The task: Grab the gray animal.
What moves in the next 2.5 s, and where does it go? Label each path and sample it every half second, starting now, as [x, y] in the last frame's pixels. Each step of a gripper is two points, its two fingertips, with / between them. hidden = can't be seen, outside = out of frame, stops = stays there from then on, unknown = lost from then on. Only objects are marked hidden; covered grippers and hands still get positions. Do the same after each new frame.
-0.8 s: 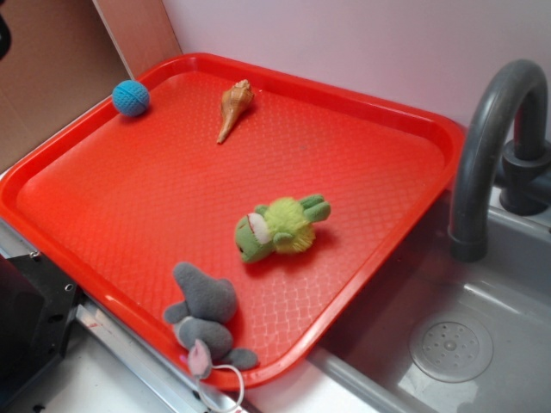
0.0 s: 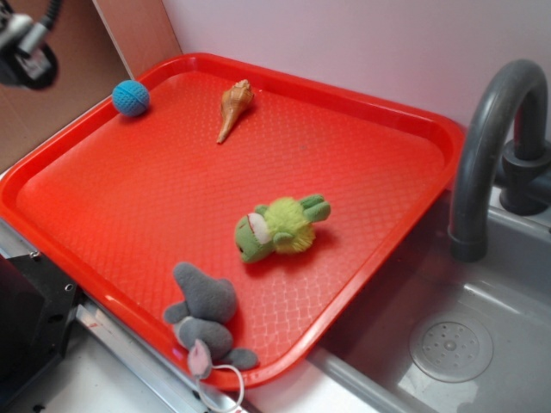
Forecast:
gray plush animal: [205, 318] [205, 318] [205, 318] [211, 330] [212, 329] [197, 320]
robot's right gripper: outside/[39, 70] [93, 127]/[153, 134] [187, 211]/[248, 236] [210, 271]/[271, 301] [205, 306]/[258, 337] [201, 300]/[236, 320]

